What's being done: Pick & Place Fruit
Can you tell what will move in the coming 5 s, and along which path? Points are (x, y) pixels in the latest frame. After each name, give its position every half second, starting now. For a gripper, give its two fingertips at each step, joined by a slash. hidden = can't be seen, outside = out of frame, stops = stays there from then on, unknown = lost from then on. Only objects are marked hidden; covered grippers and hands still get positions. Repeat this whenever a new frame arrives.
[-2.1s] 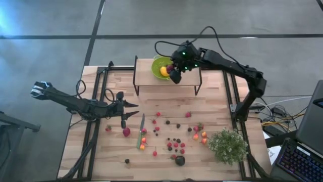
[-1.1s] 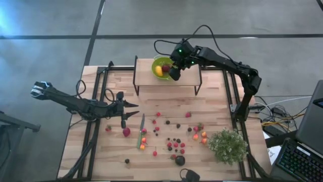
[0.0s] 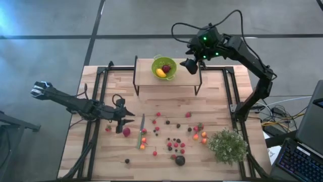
robot's left gripper: (135, 117)/(135, 122) (129, 127)/(127, 133) (130, 132)/(127, 138) (125, 134)/(124, 141) (127, 134)/(127, 141) (128, 130)/(129, 140) (129, 131)/(130, 140) (130, 131)/(131, 140) (130, 132)/(131, 140) (132, 132)/(132, 140) (137, 129)/(138, 137)
robot's right gripper: (181, 64)/(186, 55) (183, 66)/(188, 57) (183, 66)/(188, 57) (184, 68)/(189, 58) (184, 68)/(189, 58) (184, 68)/(189, 58) (184, 68)/(189, 58) (184, 68)/(189, 59) (186, 70)/(190, 61) (193, 75)/(196, 68) (201, 79)/(203, 72)

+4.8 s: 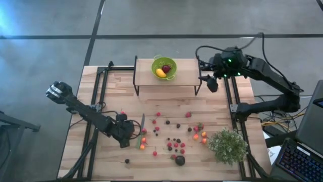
round magenta fruit: hidden hidden (148, 93) (148, 81) (148, 64) (150, 56) (155, 57) (158, 61) (160, 66) stops
robot's left gripper: (134, 131)/(135, 139) (142, 124)/(143, 131) (148, 98)/(151, 105) (149, 71)/(154, 78) (147, 57)/(153, 63) (147, 50)/(153, 57) (158, 52)/(163, 59) (159, 56)/(164, 62) (159, 58)/(164, 64) stops
robot's right gripper: (199, 78)/(201, 71) (202, 82)/(204, 76) (203, 85)/(205, 79) (204, 79)/(206, 74) (203, 65)/(205, 63) (206, 53)/(207, 52) (206, 57)/(207, 56) (203, 59)/(205, 57) (201, 61)/(205, 57) stops

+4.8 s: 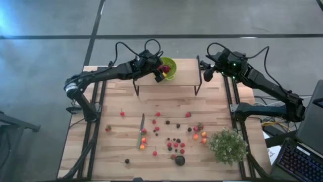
robot's left gripper: (159, 58)/(164, 65) (154, 60)/(158, 68) (142, 75)/(145, 84) (131, 92)/(133, 101) (124, 101)/(128, 108) (122, 106)/(127, 112) (124, 111)/(130, 116) (124, 113)/(130, 117) (125, 113)/(130, 117) (126, 114)/(129, 116) (130, 114)/(132, 116)

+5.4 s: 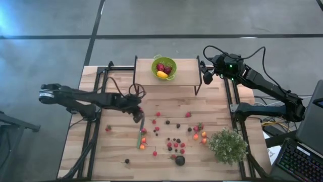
red cherry: (141, 111) (155, 94) (155, 73) (157, 68) (160, 70) (157, 70) stops
robot's left gripper: (146, 108)/(147, 112) (157, 88)/(159, 93) (152, 64)/(155, 69) (158, 64)/(160, 68) (160, 65)/(163, 69) (159, 62)/(163, 68) (152, 64)/(155, 70) (144, 79)/(146, 86) (131, 102)/(131, 109) (122, 115)/(121, 122) (111, 122)/(112, 128)

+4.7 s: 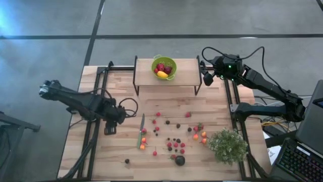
robot's left gripper: (117, 119)/(117, 126) (109, 123)/(109, 129) (109, 125)/(109, 131) (109, 128)/(111, 133) (111, 130)/(114, 134) (110, 133)/(114, 138) (111, 134)/(114, 138) (112, 134)/(115, 138) (120, 132)/(123, 135) (137, 128)/(139, 131) (154, 116)/(155, 120)

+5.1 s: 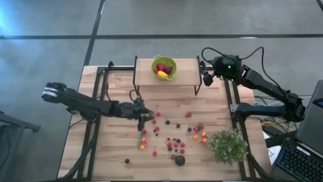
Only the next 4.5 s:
strawberry: (152, 115) (160, 94) (156, 66) (156, 62) (156, 64) (157, 66) (156, 72) stops
robot's left gripper: (156, 111)/(157, 116) (162, 87)/(163, 93) (155, 58)/(158, 64) (157, 57)/(160, 62) (157, 62)/(160, 67) (157, 63)/(160, 67) (157, 60)/(162, 67) (161, 64)/(164, 72) (158, 86)/(159, 94) (155, 98)/(155, 107)
robot's right gripper: (199, 70)/(207, 62) (199, 70)/(207, 62) (199, 70)/(207, 62) (199, 70)/(207, 62) (200, 71)/(208, 63) (200, 71)/(208, 63) (200, 71)/(208, 63) (200, 71)/(208, 63) (199, 75)/(206, 66) (194, 87)/(200, 77)

